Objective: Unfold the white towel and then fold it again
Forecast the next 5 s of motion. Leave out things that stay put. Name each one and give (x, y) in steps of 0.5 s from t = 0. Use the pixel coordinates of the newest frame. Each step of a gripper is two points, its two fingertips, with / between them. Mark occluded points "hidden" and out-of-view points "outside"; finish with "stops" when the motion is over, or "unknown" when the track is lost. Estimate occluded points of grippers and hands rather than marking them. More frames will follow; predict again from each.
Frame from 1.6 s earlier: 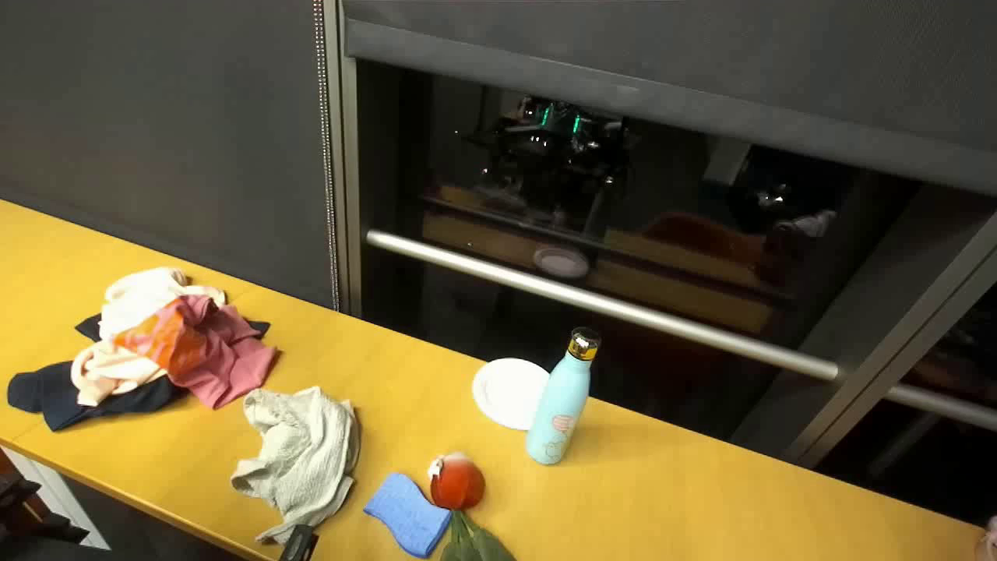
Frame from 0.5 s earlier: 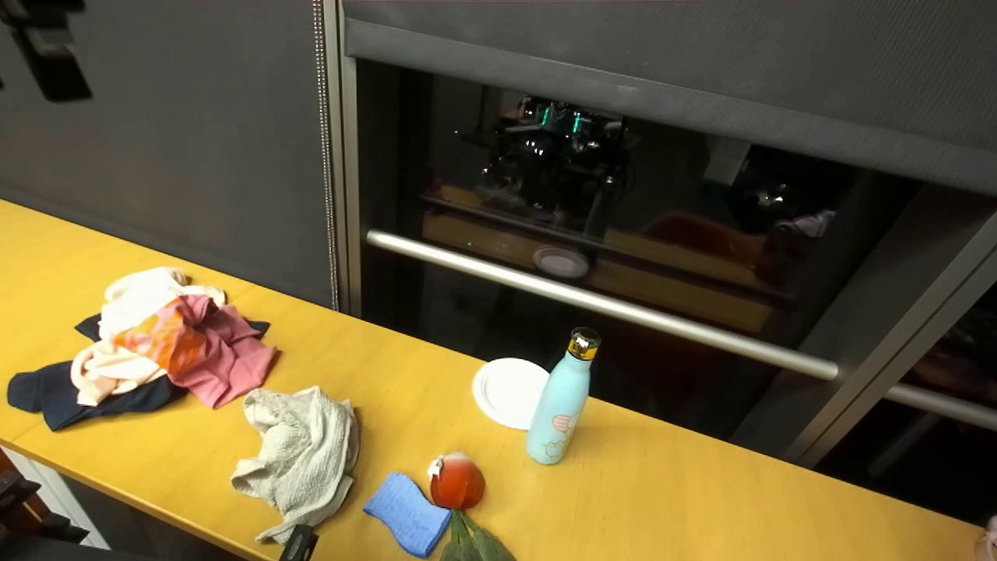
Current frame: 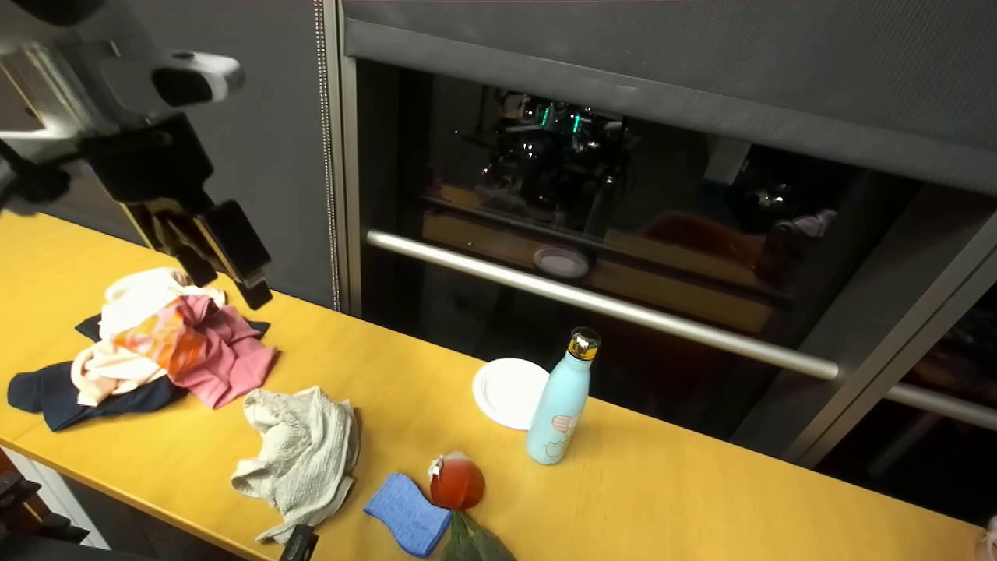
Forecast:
white towel: (299, 457) (299, 457) (299, 457) (299, 457) (299, 457) (299, 458) (300, 456) (302, 451) (318, 437) (375, 417) (444, 394)
gripper: (263, 301)/(212, 282) (286, 378)/(251, 357) (234, 425)/(202, 401) (269, 397)/(245, 365) (303, 398)/(283, 368) (307, 416)/(291, 386) (303, 415)/(294, 395) (308, 402)/(307, 399) (335, 381)/(334, 380) (401, 364)/(401, 363) (461, 340)/(460, 339)

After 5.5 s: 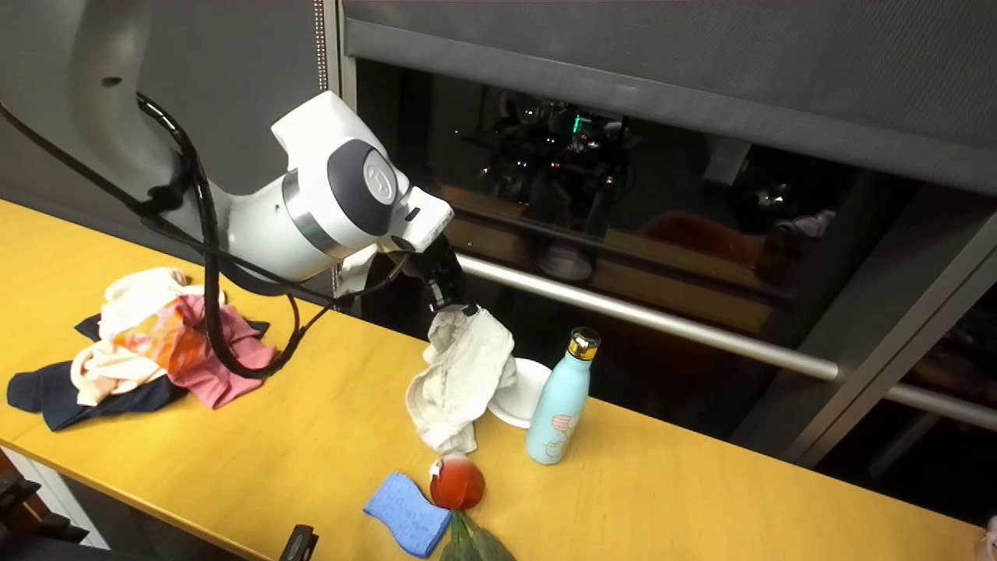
white towel: (460, 376) (495, 370) (480, 374) (440, 385) (407, 393) (389, 396) (365, 404) (342, 419) (327, 435) stops
gripper: (473, 312)/(473, 310) (499, 290)/(499, 288) (493, 295)/(493, 293) (412, 327)/(412, 326) (369, 342)/(368, 341) (345, 348)/(344, 347) (307, 376)/(306, 375) (277, 409)/(276, 408) (297, 429)/(277, 415) (326, 440)/(303, 410) (324, 456)/(312, 421)

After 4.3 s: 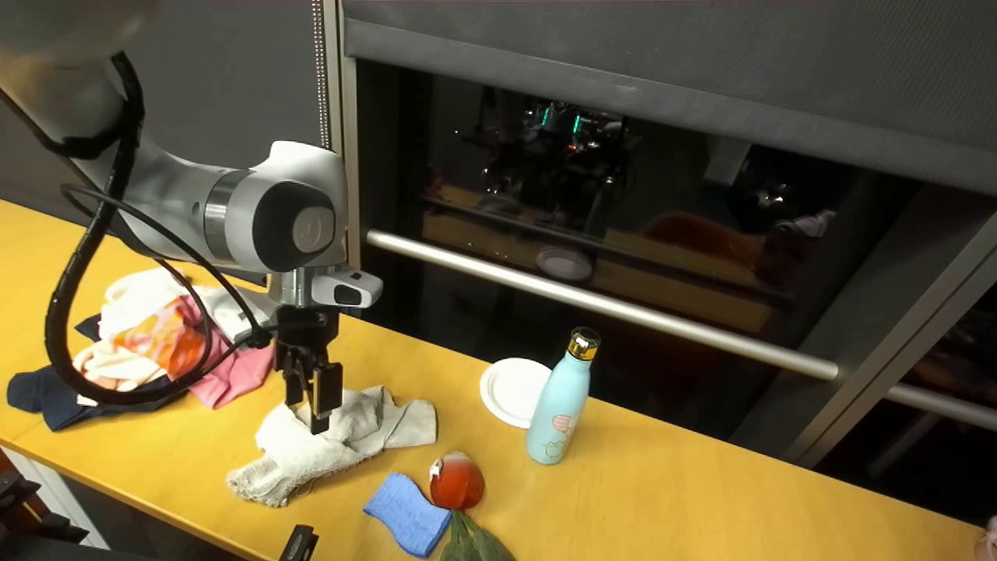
gripper: (321, 431)/(297, 406) (324, 452)/(308, 419) (321, 463)/(313, 425) (313, 456)/(306, 415) (301, 445)/(294, 404) (303, 420)/(297, 380) (296, 416)/(290, 379) (295, 420)/(291, 385) (294, 432)/(290, 397) (295, 430)/(293, 414) (305, 409)/(304, 408)

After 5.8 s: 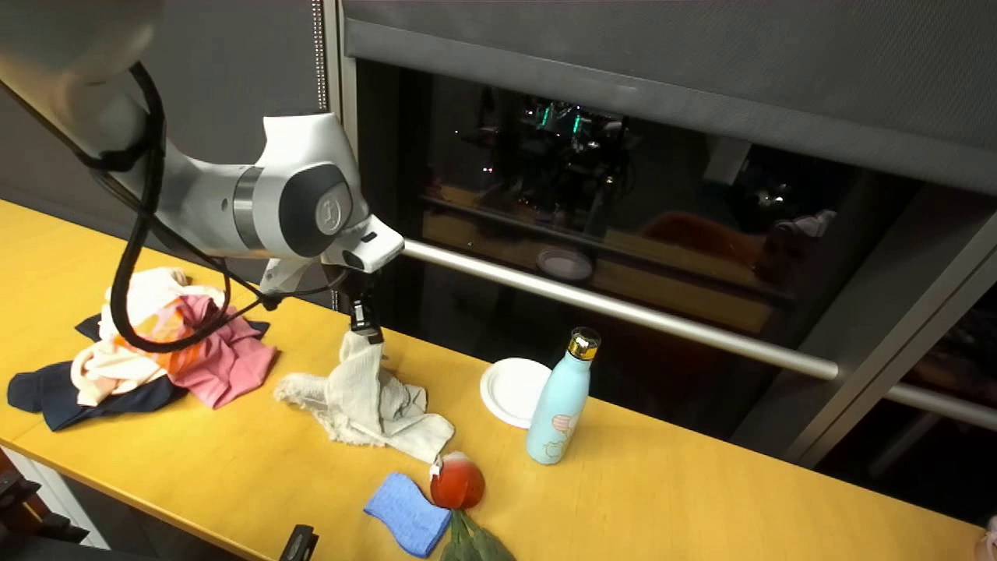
white towel: (366, 402) (390, 387) (425, 369) (432, 345) (388, 317) (343, 290) (319, 259) (360, 261) (397, 275) (396, 292) (324, 316)
gripper: (377, 342)/(377, 341) (425, 314)/(425, 313) (473, 283)/(474, 282) (422, 225)/(423, 224) (330, 211)/(331, 210) (322, 178)/(322, 177) (327, 113)/(328, 112) (397, 127)/(397, 126) (467, 144)/(467, 143) (384, 144)/(385, 143) (304, 195)/(304, 194)

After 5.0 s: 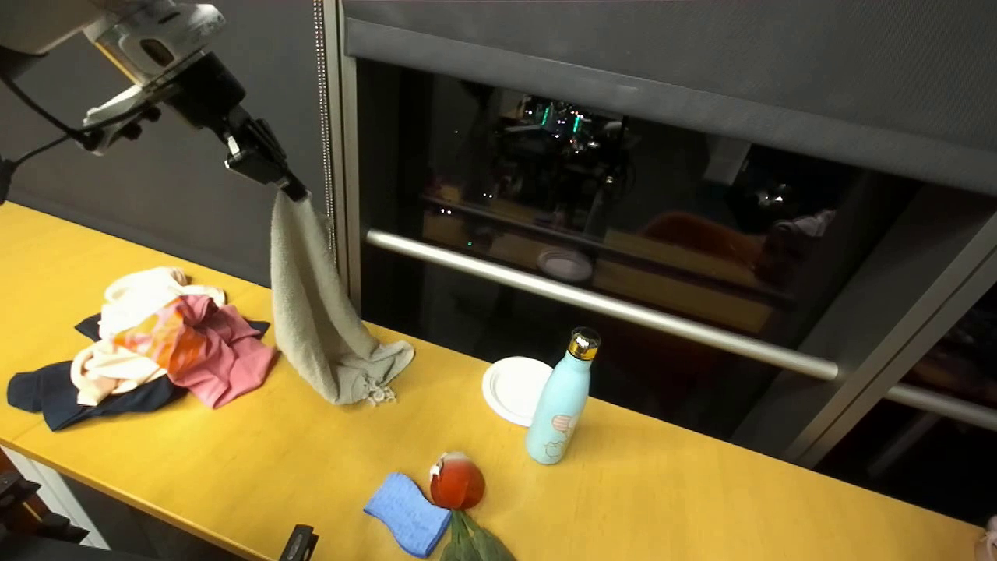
white towel: (324, 316) (302, 358) (292, 378) (289, 393) (287, 404) (282, 413) (277, 421) stops
gripper: (304, 195)/(304, 194) (272, 264)/(271, 263) (243, 310)/(242, 310) (255, 357)/(254, 358) (257, 374)/(256, 374) (275, 358)/(249, 361) (332, 362)/(298, 354) (338, 410)/(316, 388) (347, 409)/(330, 384) (354, 416)/(340, 390) (357, 413)/(347, 391)

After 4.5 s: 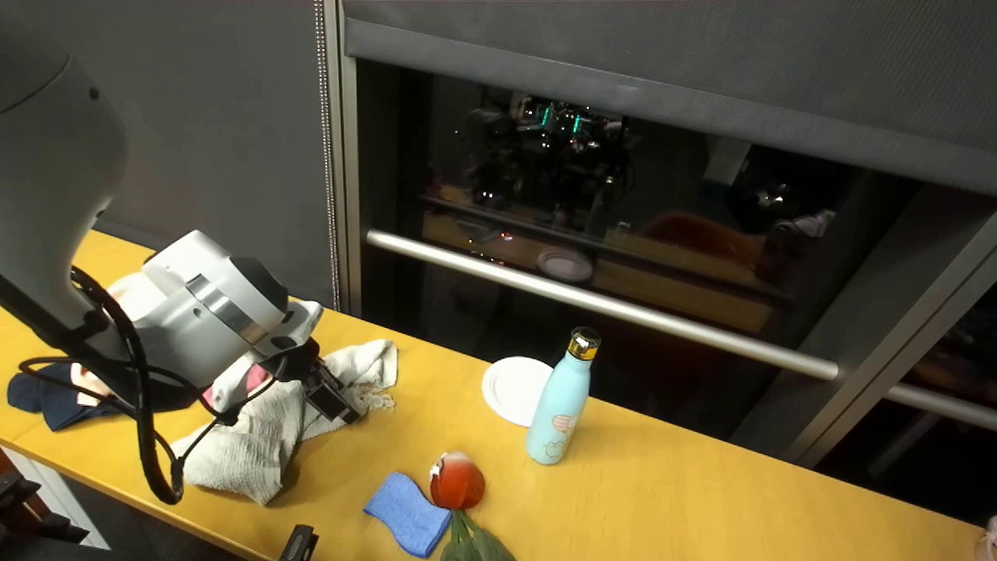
white towel: (279, 421) (285, 421) (291, 420) (297, 419) (305, 425) (328, 421) (354, 404) (369, 377) (339, 404) (312, 432) (327, 435)
gripper: (354, 417)/(340, 390) (357, 412)/(348, 391) (362, 396)/(359, 391) (366, 382)/(366, 381) (371, 382)/(371, 381) (374, 366)/(374, 365) (377, 320)/(377, 319) (386, 285)/(386, 284) (326, 321)/(326, 320) (328, 378)/(328, 378) (372, 400)/(372, 399)

